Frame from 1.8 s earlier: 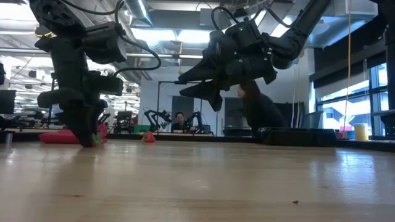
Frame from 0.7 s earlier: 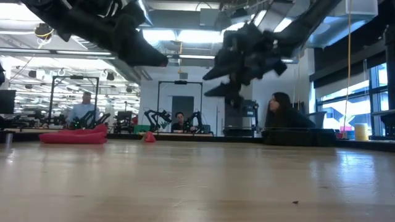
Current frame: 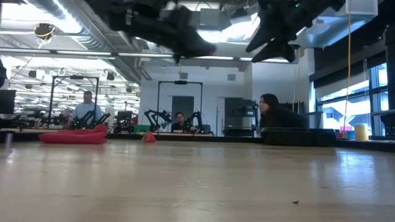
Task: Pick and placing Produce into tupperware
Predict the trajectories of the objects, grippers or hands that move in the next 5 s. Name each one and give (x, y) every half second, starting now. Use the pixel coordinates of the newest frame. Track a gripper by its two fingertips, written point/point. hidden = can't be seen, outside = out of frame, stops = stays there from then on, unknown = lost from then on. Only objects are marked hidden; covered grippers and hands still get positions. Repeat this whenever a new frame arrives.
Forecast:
red strawberry: (210, 49) (258, 69) (274, 97) (274, 109) hidden hidden hidden hidden hidden hidden hidden
robot's left gripper: (213, 52)/(215, 48) (262, 71)/(266, 68) (282, 94)/(286, 91) (274, 110)/(279, 105) (276, 109)/(282, 104) (264, 72)/(268, 67) (205, 57)/(207, 53) (187, 63)/(189, 59) (150, 93)/(153, 92) (145, 99)/(153, 99) (147, 109)/(154, 109)
robot's right gripper: (246, 52)/(251, 62) (266, 36)/(272, 45) (277, 36)/(282, 44) (277, 34)/(282, 43) (277, 34)/(282, 43) (280, 38)/(285, 47) (277, 44)/(282, 52) (274, 50)/(280, 57) (267, 45)/(273, 52) (259, 49)/(265, 56) (256, 47)/(263, 55)

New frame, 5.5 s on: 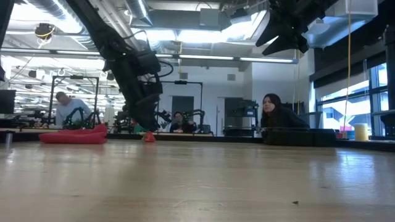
red strawberry: (149, 137) (149, 137) (149, 137) (149, 136) (148, 130) (152, 108) (163, 65) (167, 49) (168, 46) (169, 45) (170, 43)
robot's left gripper: (150, 130)/(156, 130) (150, 130)/(156, 131) (149, 146)/(153, 147) (147, 147)/(150, 148) (147, 145)/(150, 146) (157, 114)/(159, 112) (171, 63)/(171, 61) (176, 48)/(175, 48) (177, 45)/(175, 45) stops
robot's right gripper: (256, 46)/(262, 55) (256, 47)/(262, 55) (256, 47)/(262, 55) (256, 47)/(262, 55) (256, 47)/(262, 55) (238, 40)/(244, 51) (204, 34)/(209, 47) (190, 43)/(194, 57) (186, 40)/(192, 59) (184, 27)/(190, 54) (180, 20)/(188, 49)

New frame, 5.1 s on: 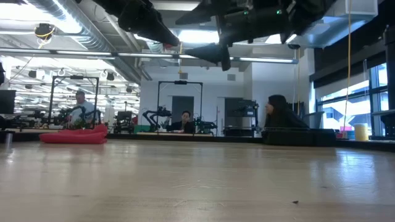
red strawberry: (170, 43) (169, 41) (168, 40) (168, 40) (169, 43) (195, 67) (242, 79) (272, 96) (279, 114) hidden hidden
robot's left gripper: (178, 42)/(177, 43) (180, 38)/(178, 39) (178, 38)/(177, 40) (178, 38)/(177, 40) (177, 36)/(175, 40) (166, 44)/(165, 46) (146, 60)/(150, 60) (141, 66)/(145, 67) (140, 67)/(144, 68) (138, 68)/(142, 69) (123, 72)/(124, 70)
robot's right gripper: (176, 23)/(185, 52) (163, 12)/(169, 43) (155, 16)/(161, 42) (157, 24)/(160, 39) (158, 32)/(161, 44) (182, 61)/(186, 70) (242, 71)/(248, 75) (263, 102)/(271, 102) (273, 123)/(281, 122) (272, 122)/(286, 121) (219, 73)/(230, 79)

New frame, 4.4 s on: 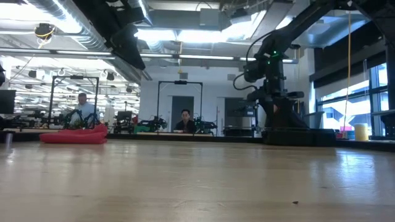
small dark berry: hidden hidden hidden hidden hidden hidden hidden hidden hidden (63, 118) (116, 78)
robot's left gripper: (139, 68)/(144, 68) (127, 72)/(129, 71) (95, 77)/(92, 76) (67, 90)/(52, 86) (45, 99)/(20, 92) (12, 123)/outside outside outside outside (18, 141)/(5, 143) (128, 72)/(124, 74)
robot's right gripper: (271, 123)/(284, 122) (230, 85)/(242, 89) (193, 70)/(203, 80) (184, 72)/(193, 85) (182, 69)/(191, 82) (183, 69)/(192, 82) (182, 69)/(191, 82) (182, 69)/(191, 82) (182, 69)/(191, 82) (182, 63)/(190, 81) (179, 46)/(184, 70)

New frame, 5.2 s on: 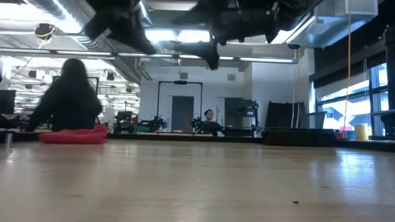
small dark berry: (151, 51) (167, 39) (173, 33) (175, 30) (178, 34) (193, 51) (219, 67) (290, 81) (306, 105) hidden hidden
robot's left gripper: (150, 50)/(148, 53) (169, 34)/(169, 38) (174, 28)/(174, 32) (176, 26)/(175, 30) (176, 26)/(175, 32) (174, 29)/(173, 34) (159, 46)/(157, 50) (155, 58)/(154, 60) (156, 62)/(155, 63) (156, 62)/(155, 63) (135, 74)/(135, 74)
robot's right gripper: (171, 25)/(174, 49) (167, 19)/(172, 41) (167, 20)/(171, 40) (168, 22)/(170, 34) (169, 24)/(170, 32) (172, 27)/(173, 34) (214, 71)/(217, 75) (284, 83)/(289, 84) (310, 114)/(317, 113) (308, 118)/(318, 117) (274, 99)/(289, 103)

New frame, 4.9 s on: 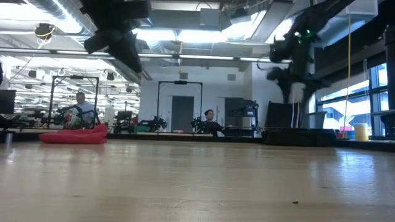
robot's left gripper: (141, 71)/(140, 71) (118, 80)/(118, 80) (95, 86)/(89, 85) outside/(2, 89) outside outside outside outside outside outside outside
robot's right gripper: (287, 108)/(302, 110) (220, 65)/(230, 75) (198, 47)/(205, 62) (201, 56)/(207, 69) stops

